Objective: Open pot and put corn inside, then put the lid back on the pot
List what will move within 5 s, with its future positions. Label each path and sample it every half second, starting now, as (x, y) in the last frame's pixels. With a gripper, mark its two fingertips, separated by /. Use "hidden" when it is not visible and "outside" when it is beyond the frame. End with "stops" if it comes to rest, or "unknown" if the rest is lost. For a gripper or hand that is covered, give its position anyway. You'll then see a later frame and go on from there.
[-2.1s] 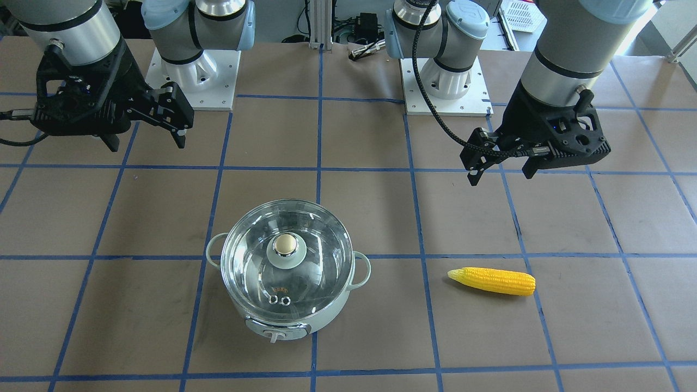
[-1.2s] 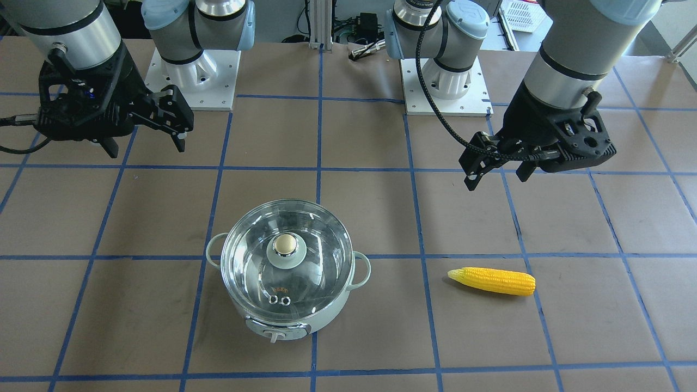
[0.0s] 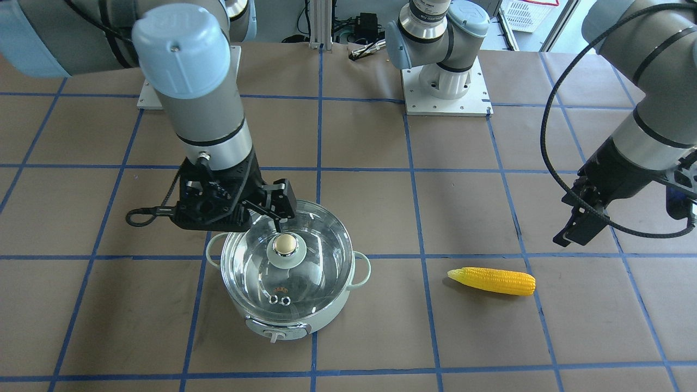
glass pot lid with knob: (286, 258) (286, 258) (286, 258) (286, 258) (285, 257) (285, 256) (229, 238) (121, 208) (70, 205) (55, 204) (55, 204)
yellow corn cob: (493, 281) (493, 281) (493, 281) (493, 281) (493, 281) (493, 281) (495, 281) (480, 276) (435, 265) (388, 262) (341, 263)
robot's left gripper: (560, 210)/(557, 249) (539, 227)/(538, 268) (524, 239)/(524, 279) (518, 255)/(520, 295) (514, 258)/(518, 298) (509, 261)/(513, 300) (507, 271)/(508, 292) (515, 269)/(518, 289) (477, 263)/(478, 278) (411, 253)/(411, 269) (334, 244)/(332, 260)
robot's right gripper: (290, 244)/(237, 240) (297, 256)/(248, 249) (306, 256)/(258, 249) (308, 257)/(263, 251) (299, 258)/(273, 255) (297, 256)/(271, 253) (247, 225)/(217, 223) (107, 187)/(69, 187) (63, 186)/(24, 189) stops

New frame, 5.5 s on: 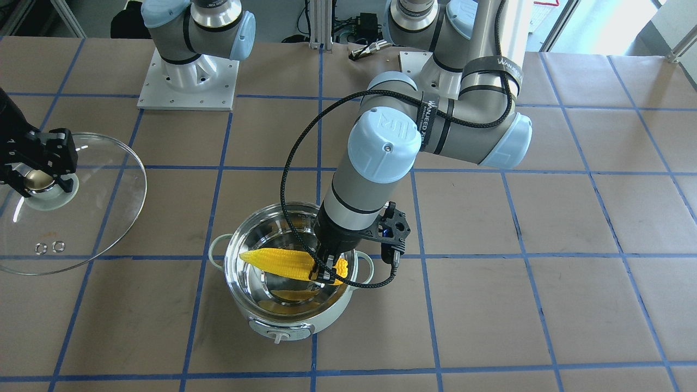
glass pot lid with knob: (56, 204) (58, 204) (59, 204) (63, 204) (93, 216) (142, 235) (192, 243) (240, 251) (289, 258) stops
yellow corn cob: (294, 265) (293, 272) (291, 278) stops
robot's left gripper: (319, 261)/(317, 277) (310, 264)/(309, 279) (307, 262)/(305, 283) (298, 241)/(293, 284) (315, 242)/(287, 275) (403, 256)/(361, 275) (496, 237)/(444, 246) (553, 201)/(494, 213) (532, 208)/(475, 217) (511, 216)/(457, 222) (508, 218)/(455, 224)
robot's right gripper: (64, 187)/(26, 190) (64, 187)/(26, 190) (68, 187)/(31, 191) (70, 187)/(32, 191) (92, 192)/(56, 194) (143, 220)/(108, 220) (254, 248)/(224, 246) (292, 258)/(265, 255) stops

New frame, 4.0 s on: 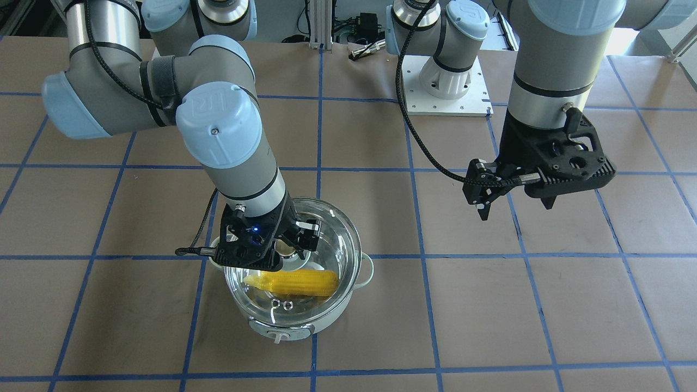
robot's left gripper: (529, 209)/(473, 217) (510, 216)/(457, 222) (508, 218)/(455, 224) (507, 220)/(454, 226) (505, 218)/(452, 223) (506, 218)/(453, 223) (506, 215)/(453, 220) (504, 203)/(451, 209) (501, 185)/(448, 190) (503, 173)/(450, 177) (503, 173)/(450, 178)
robot's right gripper: (301, 258)/(275, 254) (298, 256)/(272, 253) (296, 257)/(270, 253) (296, 256)/(269, 252) (303, 254)/(262, 248) (273, 223)/(219, 219) (161, 156)/(98, 155) (161, 138)/(97, 137) (167, 141)/(104, 138) stops

